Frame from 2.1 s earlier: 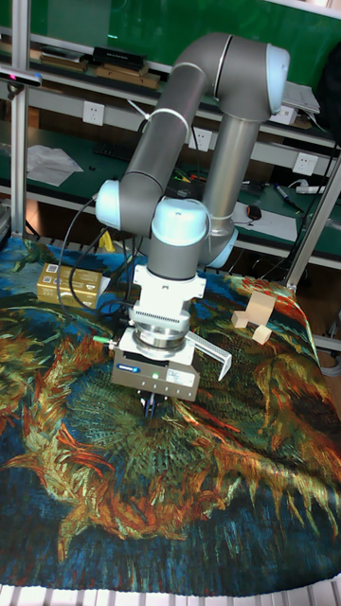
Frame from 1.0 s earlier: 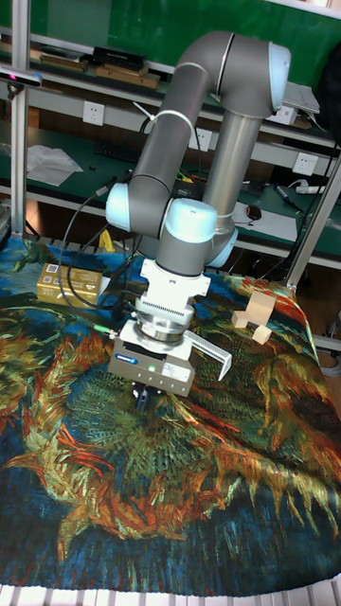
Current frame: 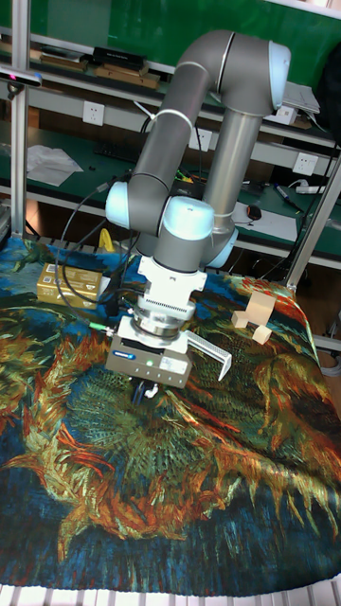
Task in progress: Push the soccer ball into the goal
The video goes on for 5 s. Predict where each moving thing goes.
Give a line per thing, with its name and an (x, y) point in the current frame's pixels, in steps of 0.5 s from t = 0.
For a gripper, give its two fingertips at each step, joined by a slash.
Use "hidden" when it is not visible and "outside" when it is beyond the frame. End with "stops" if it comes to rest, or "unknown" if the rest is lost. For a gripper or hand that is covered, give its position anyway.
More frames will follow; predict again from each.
small soccer ball: (150, 389) (156, 381) (158, 378) (158, 379) (158, 379) (158, 379) (158, 379) (158, 379) (158, 379) (158, 379) (158, 375)
robot gripper: (133, 403)/(139, 405) (132, 396)/(138, 398) (130, 396)/(136, 398) (128, 401)/(133, 403) (128, 403)/(134, 405) (130, 402)/(136, 403) (133, 397)/(139, 398) (136, 392)/(141, 393) (138, 387)/(144, 388) (140, 382)/(146, 383) (137, 380)/(143, 381)

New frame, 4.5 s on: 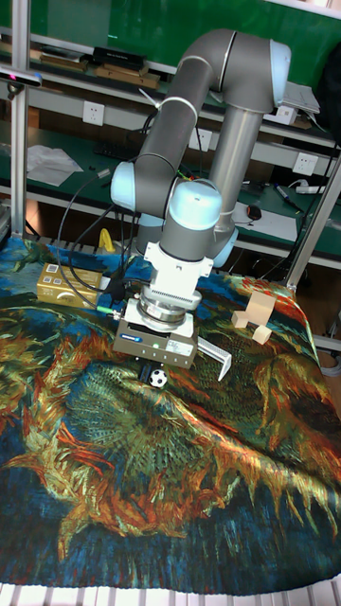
small soccer ball: (158, 379) (158, 375) (158, 372) (160, 369) (167, 368) (174, 368) (184, 368) (195, 369) (200, 370) (202, 370) hidden
robot gripper: (140, 382)/(146, 383) (137, 380)/(143, 381) (135, 378)/(141, 379) (134, 376)/(140, 377) (143, 376)/(148, 377) (151, 376)/(157, 377) (162, 373)/(168, 375) (175, 369)/(181, 370) (180, 373)/(186, 374) (182, 379)/(188, 380) (192, 386)/(198, 387)

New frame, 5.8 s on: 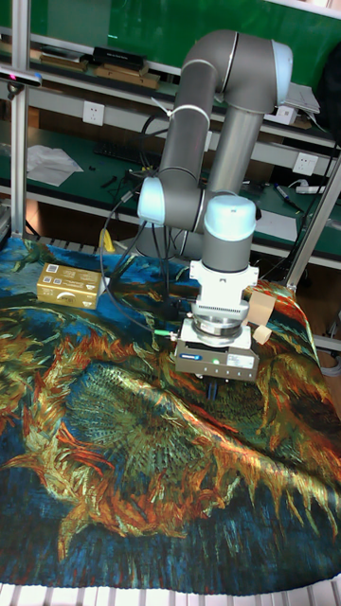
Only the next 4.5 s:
small soccer ball: hidden hidden (202, 370) hidden hidden hidden hidden hidden hidden (196, 353)
robot gripper: (208, 399)/(214, 400) (206, 392)/(212, 393) (203, 386)/(209, 387) (200, 381)/(205, 382) (194, 374)/(200, 376) (183, 378)/(189, 379) (167, 386)/(173, 388) (158, 391)/(164, 392) (155, 390)/(160, 391) (163, 370)/(169, 371)

